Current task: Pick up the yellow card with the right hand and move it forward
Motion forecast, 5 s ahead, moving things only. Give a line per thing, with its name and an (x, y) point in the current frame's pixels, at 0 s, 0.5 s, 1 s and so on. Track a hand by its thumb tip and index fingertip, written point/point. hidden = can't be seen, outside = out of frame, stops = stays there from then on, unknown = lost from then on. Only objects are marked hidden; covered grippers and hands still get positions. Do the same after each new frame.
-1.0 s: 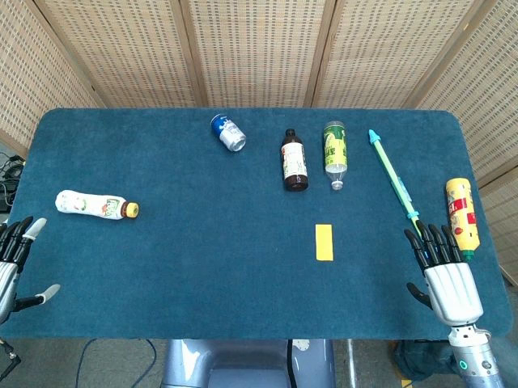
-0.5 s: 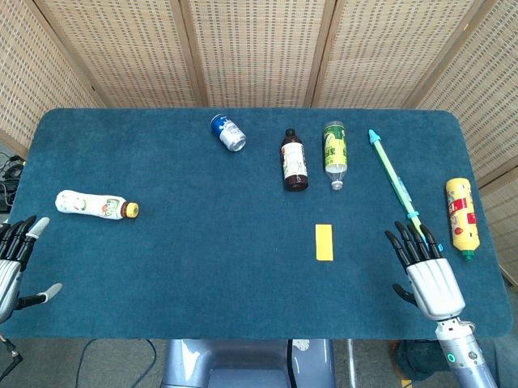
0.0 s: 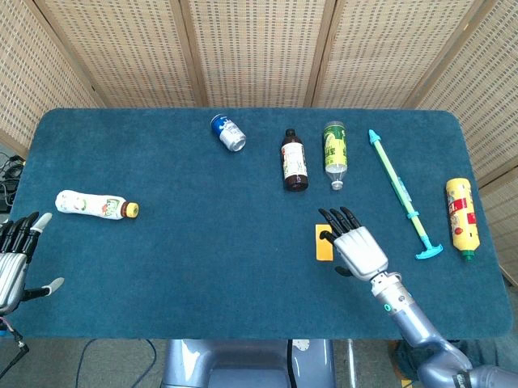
yellow card: (324, 242) (324, 242) (324, 242) (324, 242) (324, 242) (324, 240) (324, 240) (324, 238) (325, 227) (328, 200) (295, 218)
left robot hand: (63, 279)/(51, 213) (65, 278)/(54, 213) (66, 278)/(56, 213) (68, 278)/(57, 213) (68, 278)/(58, 214) stops
right robot hand: (336, 268)/(321, 237) (330, 267)/(315, 239) (326, 265)/(313, 239) (324, 262)/(310, 235) (322, 257)/(311, 232) (322, 255)/(312, 234) (321, 253)/(314, 238) (321, 249)/(316, 240) (324, 234)/(321, 227) (334, 202)/(330, 195) (306, 216)/(303, 210)

